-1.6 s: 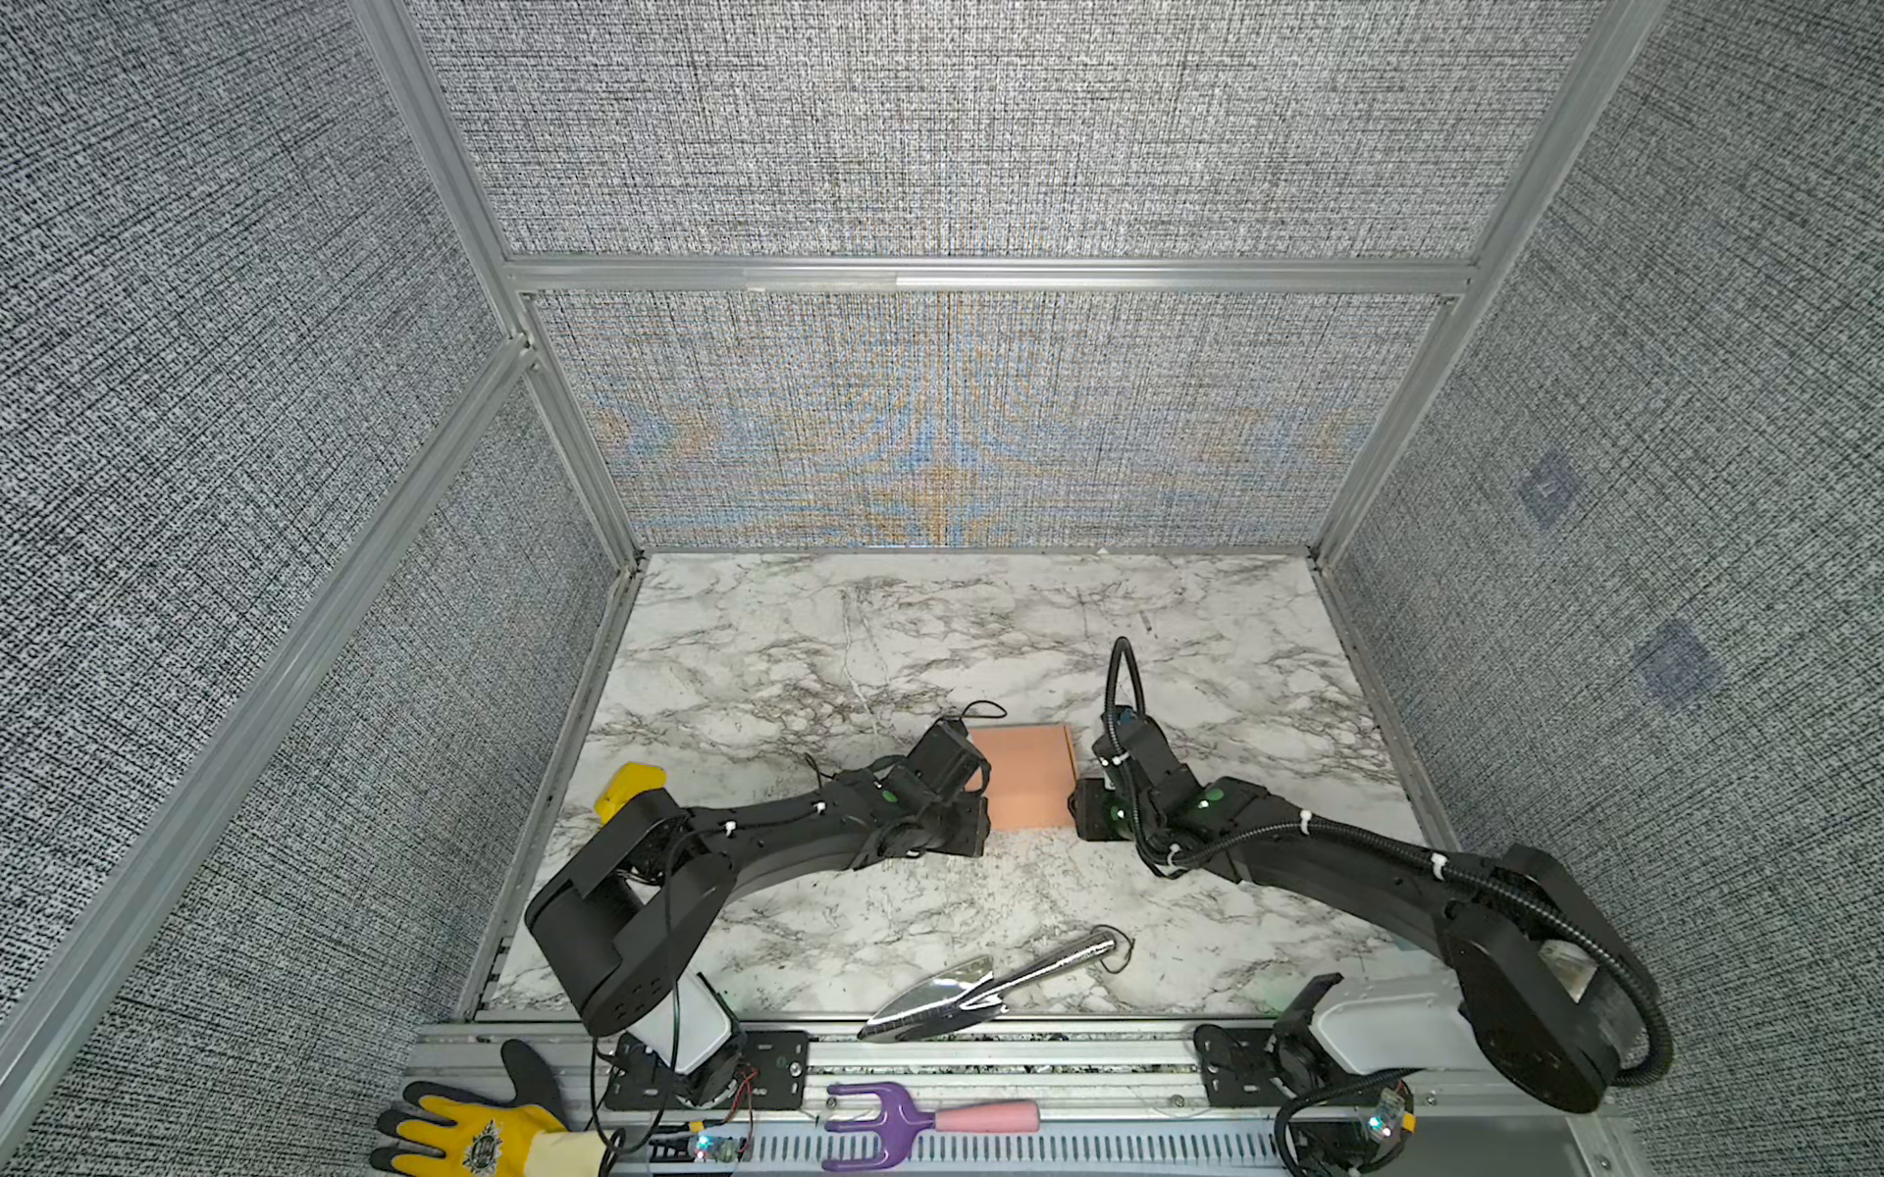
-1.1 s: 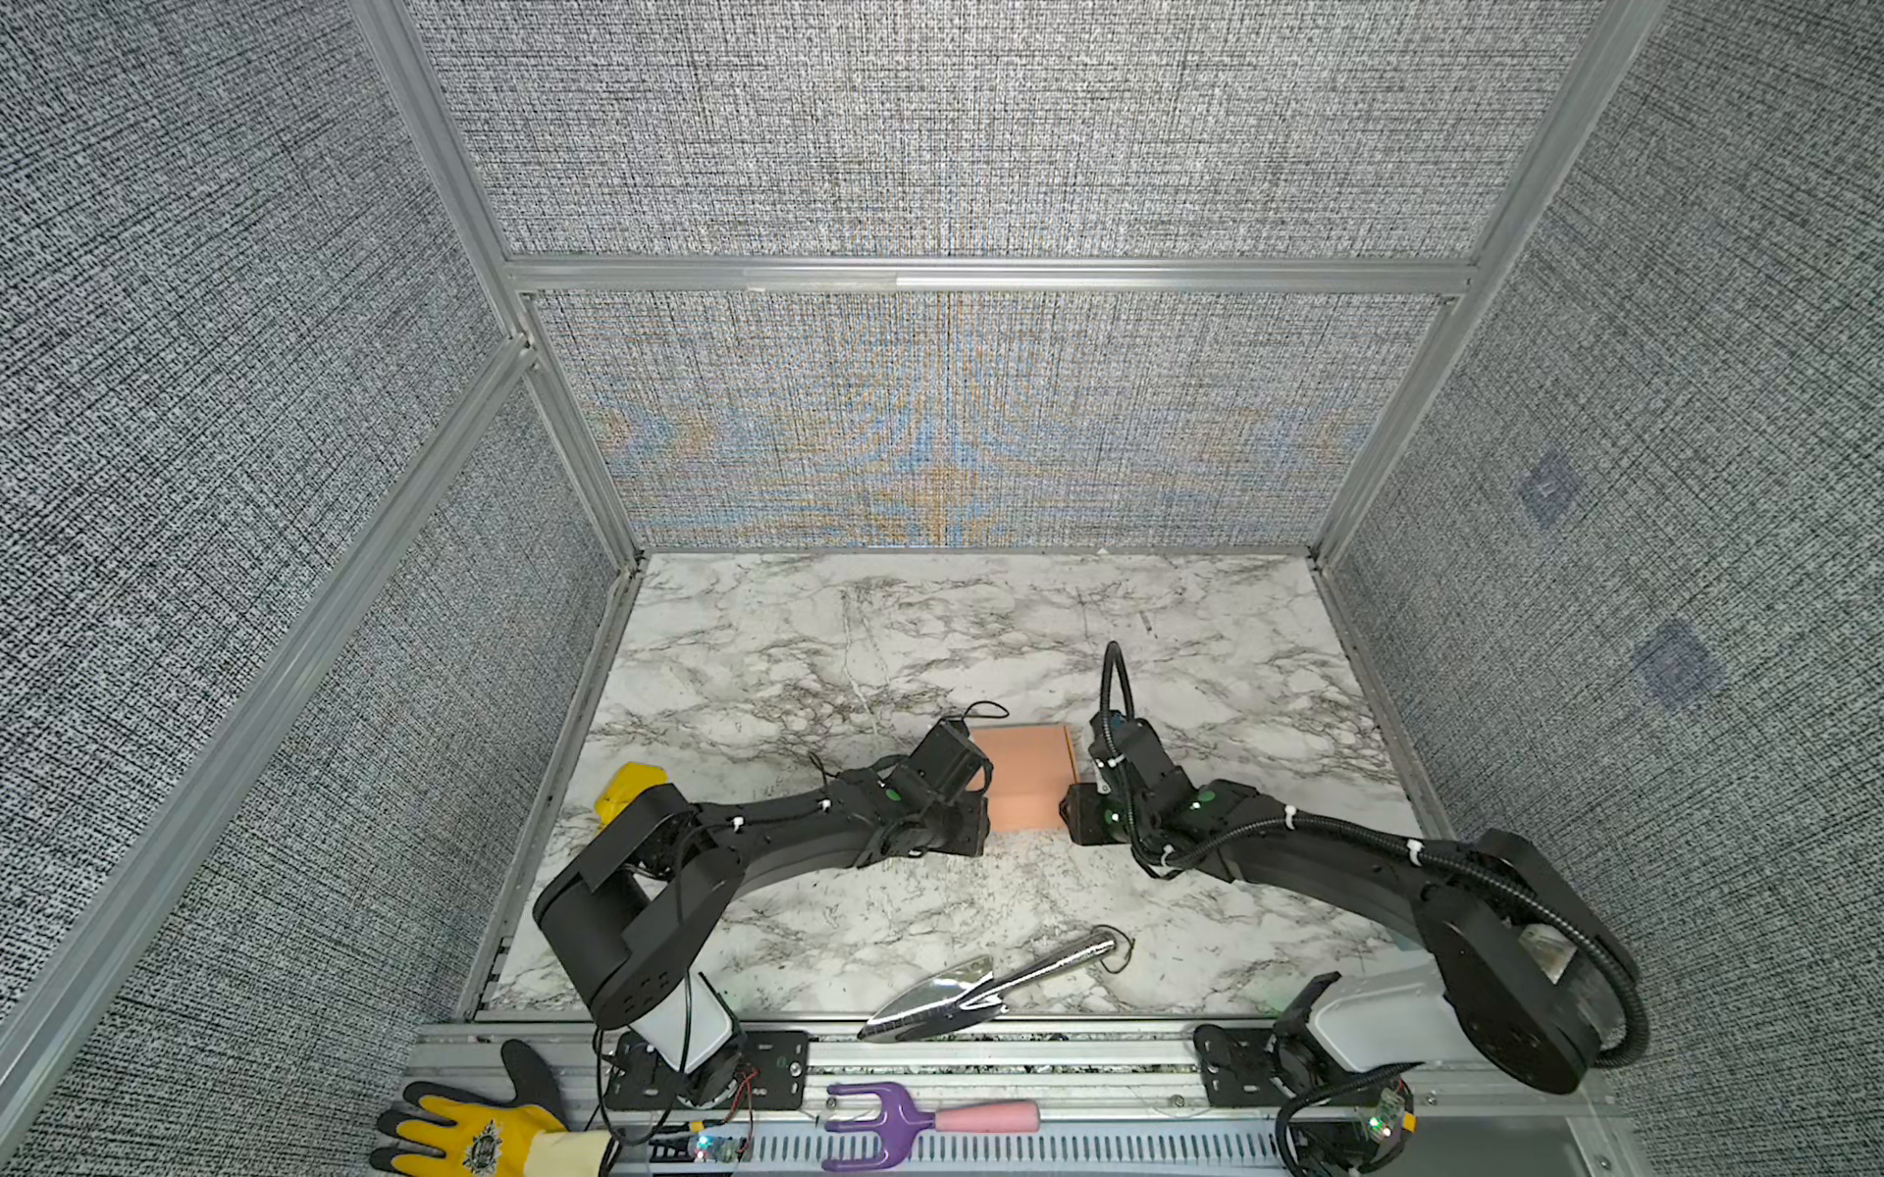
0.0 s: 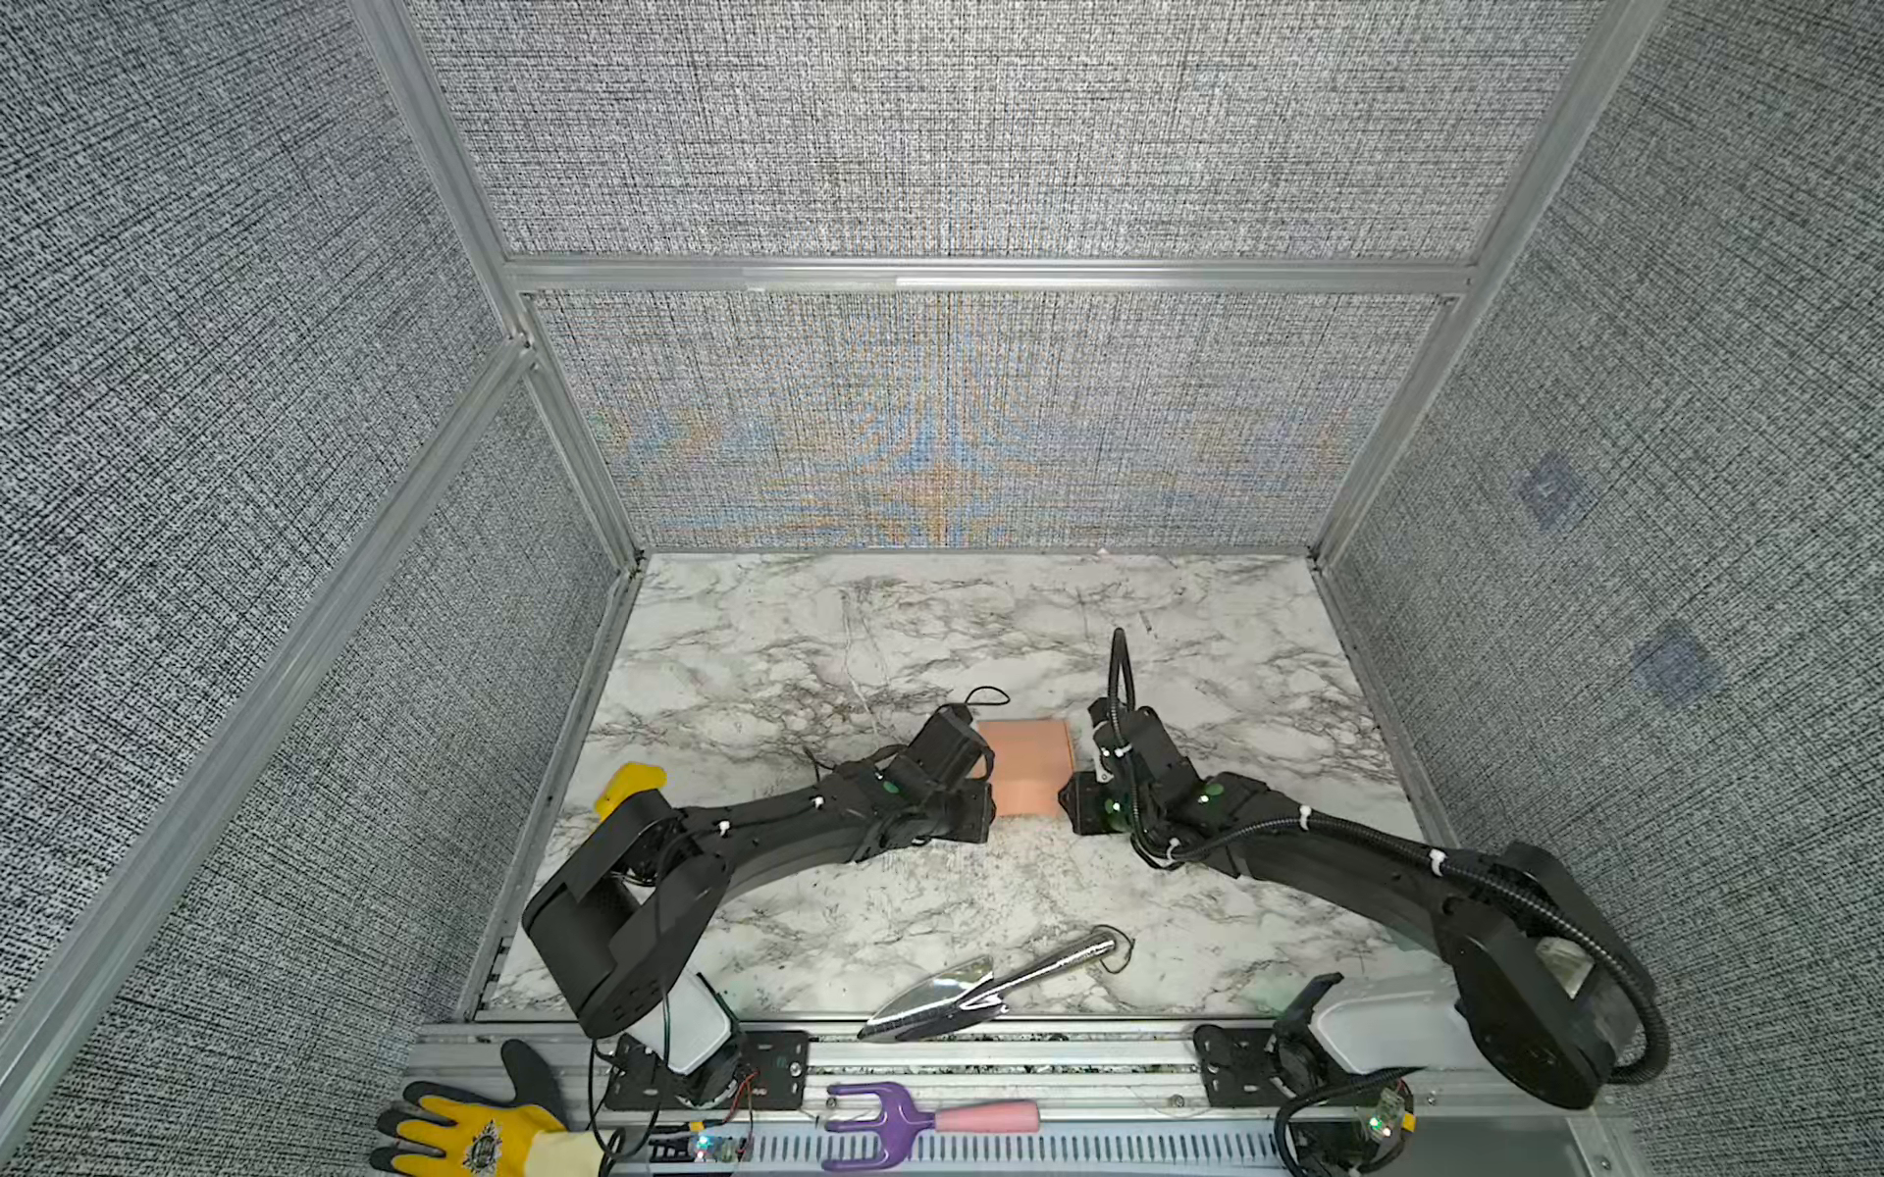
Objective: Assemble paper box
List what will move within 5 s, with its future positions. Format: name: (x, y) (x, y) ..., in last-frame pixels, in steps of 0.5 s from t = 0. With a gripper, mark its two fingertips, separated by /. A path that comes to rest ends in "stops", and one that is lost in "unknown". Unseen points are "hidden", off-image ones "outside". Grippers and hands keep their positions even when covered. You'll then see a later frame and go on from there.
robot's right gripper: (1058, 798)/(1077, 797) (1057, 800)/(1076, 800) (1059, 805)/(1078, 806) (1061, 808)/(1080, 811) (1060, 815)/(1077, 817) (1062, 810)/(1079, 811) (1061, 803)/(1079, 803) (1057, 773)/(1074, 771) (1035, 744)/(1052, 744) (1028, 758)/(1045, 758) (1024, 755)/(1040, 755)

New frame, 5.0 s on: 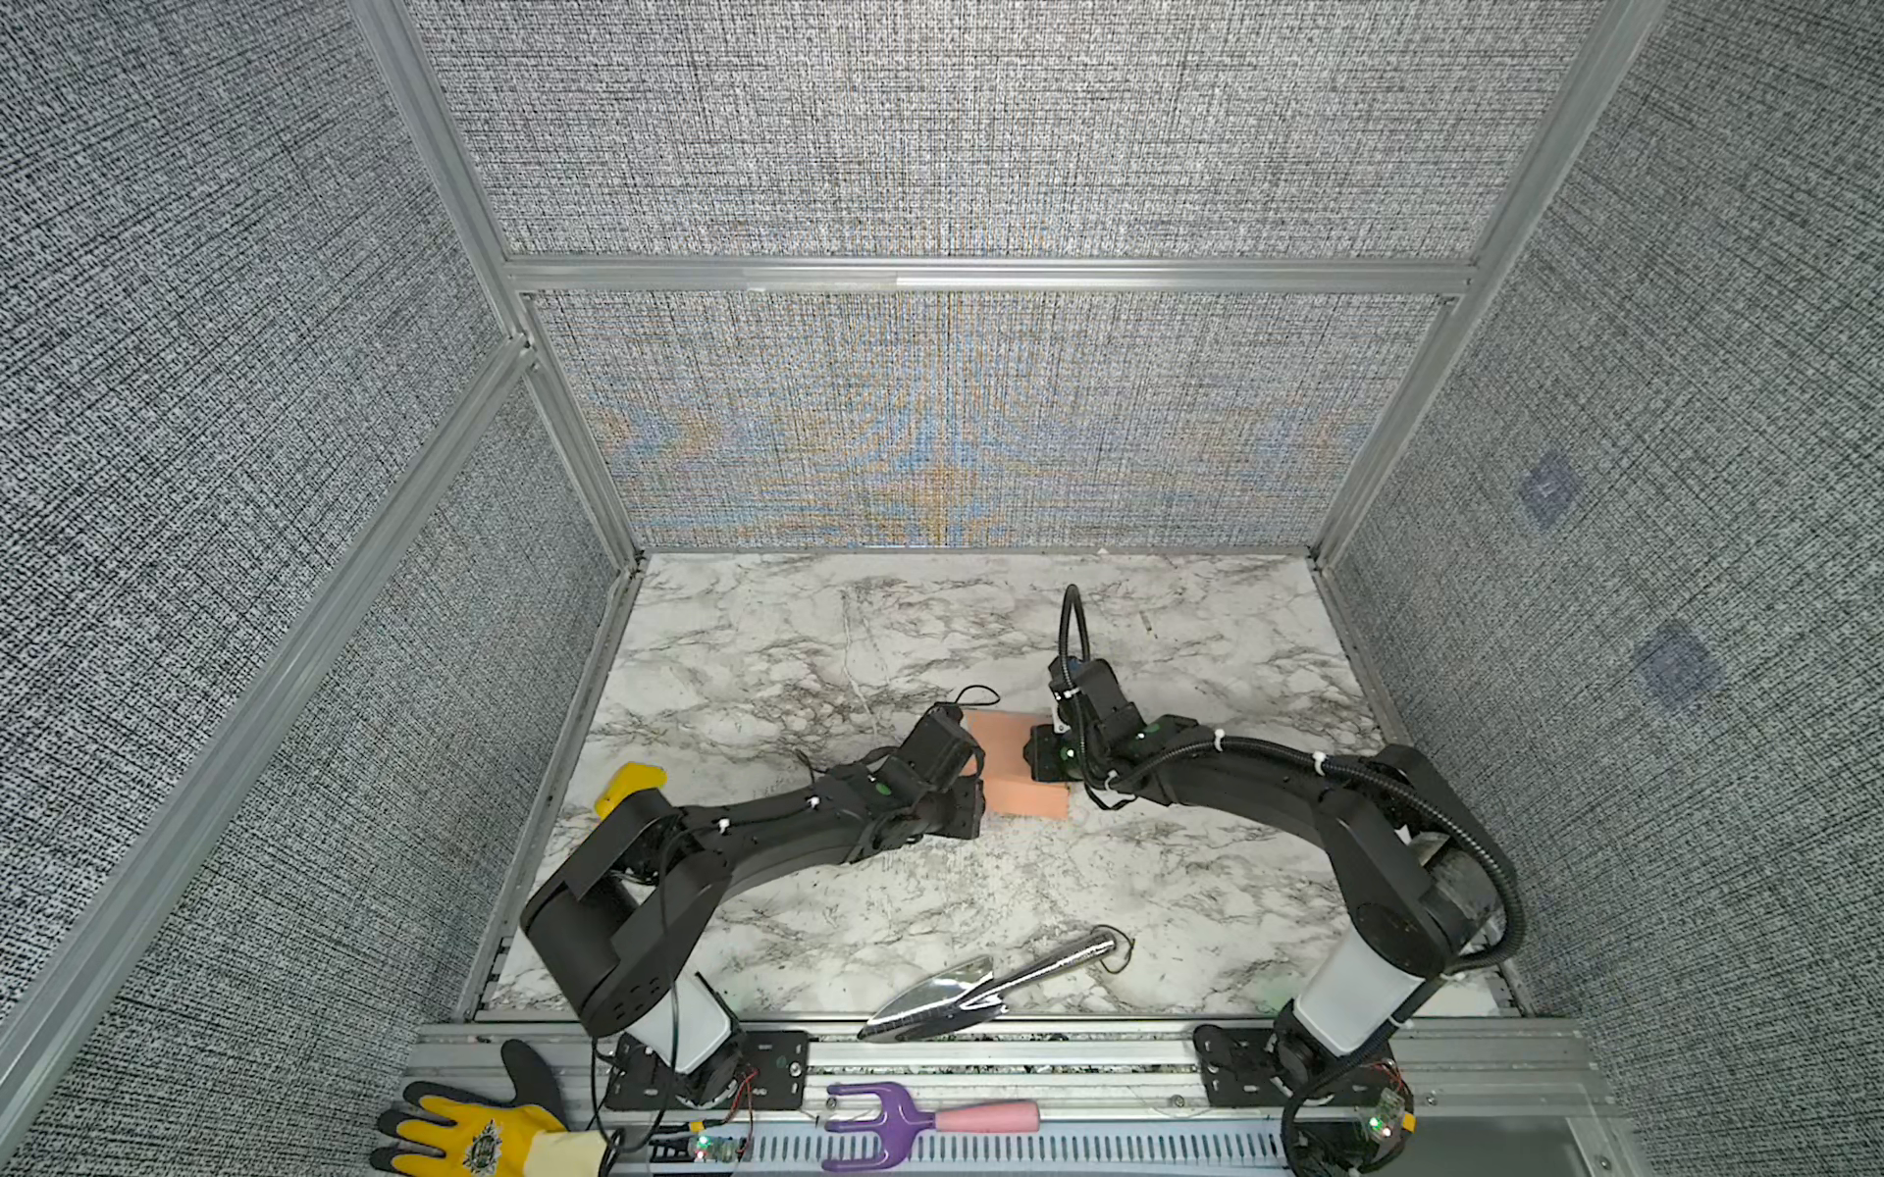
salmon pink paper box: (1016, 765) (1014, 762) (1012, 759) (1011, 759) (1015, 759) (1019, 758) (1021, 750) (1016, 746) (1007, 744) (998, 739) (990, 734)
robot's left gripper: (949, 801)/(982, 805) (984, 818)/(1007, 821) (1013, 803)/(1034, 806) (1004, 792)/(1026, 795) (995, 800)/(1016, 804) (975, 794)/(998, 799) (978, 782)/(1000, 788) (972, 787)/(996, 794) (902, 743)/(965, 751) (816, 708)/(888, 701) (782, 676)/(856, 663)
robot's right gripper: (1024, 755)/(1040, 755) (1021, 753)/(1036, 753) (1021, 754)/(1036, 755) (1017, 752)/(1032, 754) (1031, 715)/(1046, 717) (1046, 694)/(1060, 698) (1033, 710)/(1048, 714) (1040, 702)/(1054, 706) (1104, 710)/(1121, 715) (1069, 767)/(1087, 770) (1093, 665)/(1120, 667)

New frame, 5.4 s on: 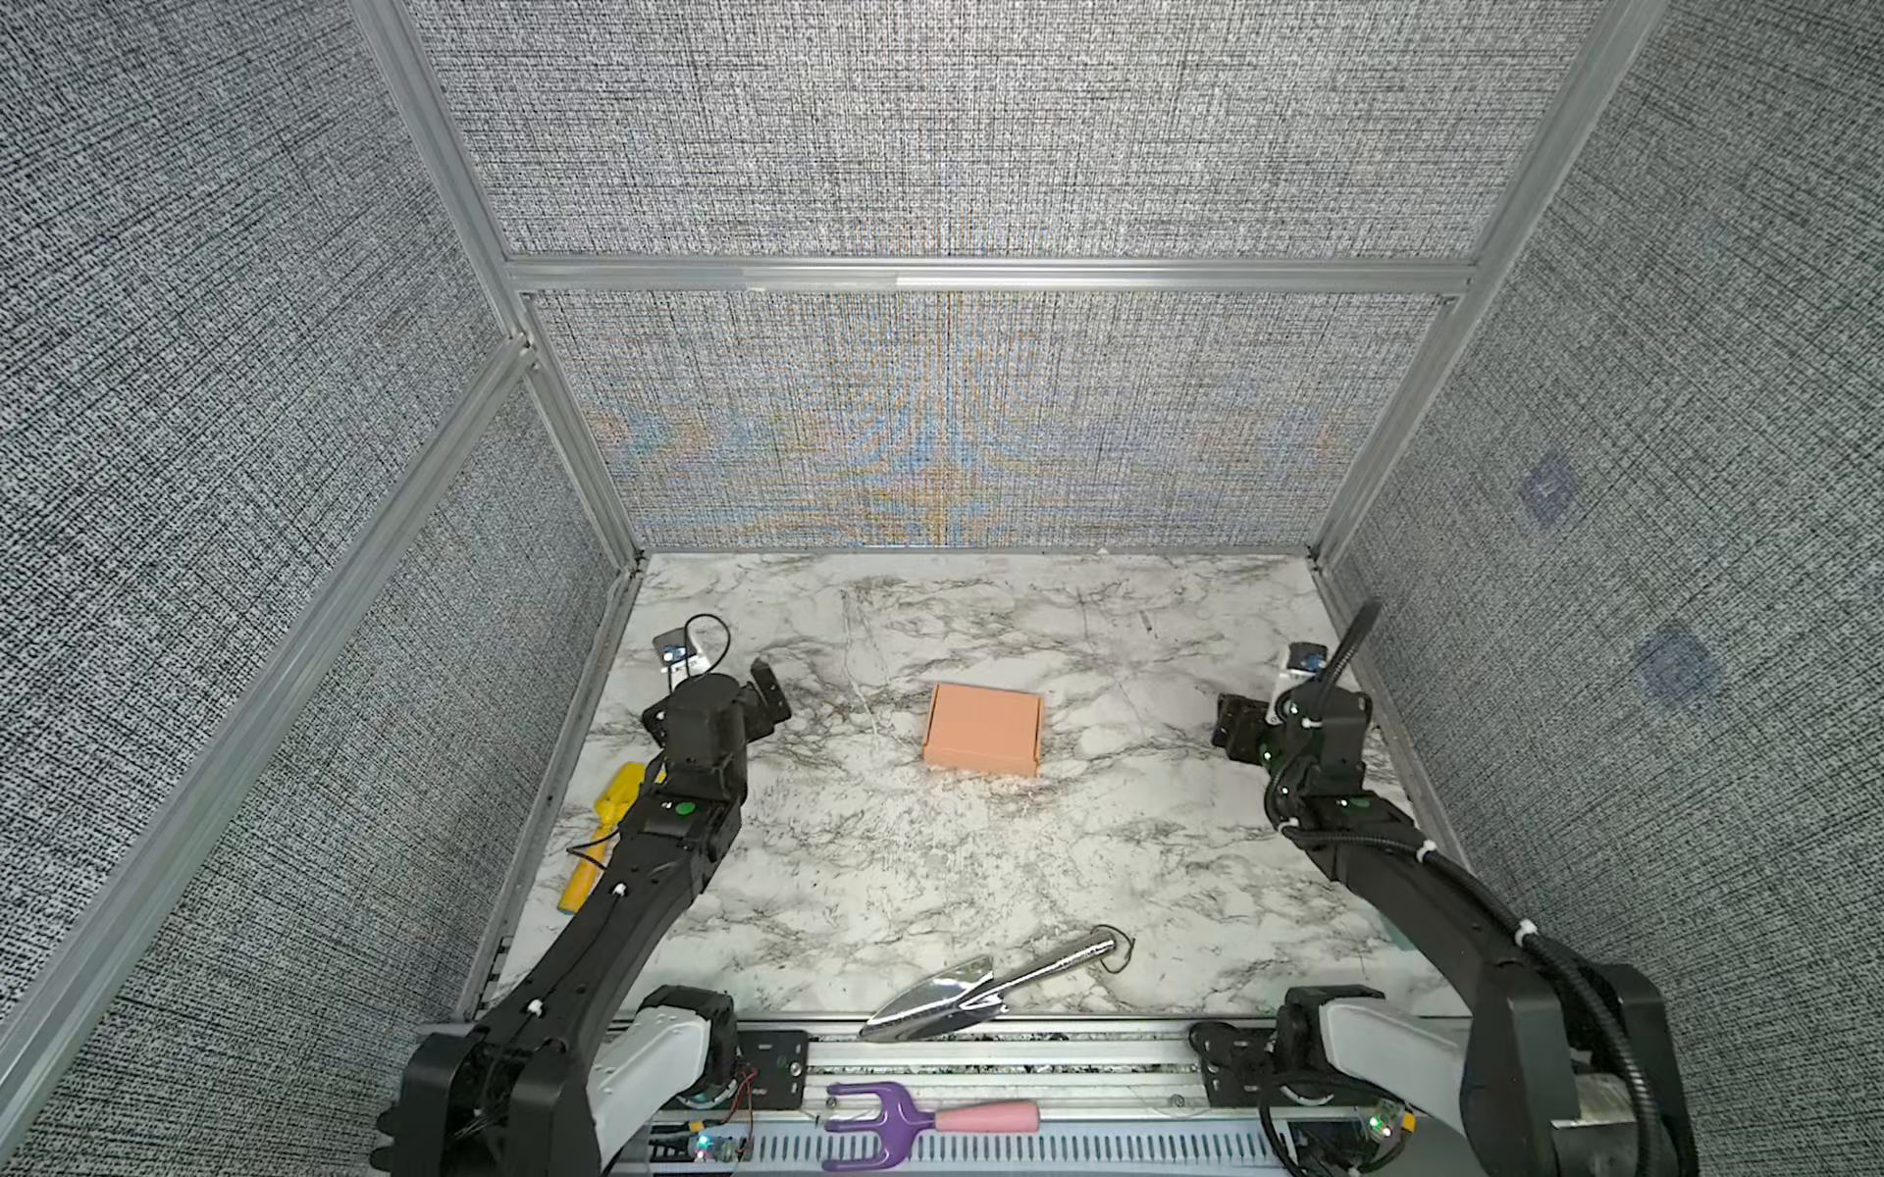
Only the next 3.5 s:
robot's left gripper: (681, 693)/(756, 664) (649, 749)/(722, 725) (674, 715)/(749, 708) stops
robot's right gripper: (1220, 697)/(1280, 708) (1234, 742)/(1293, 756) (1226, 705)/(1299, 719) stops

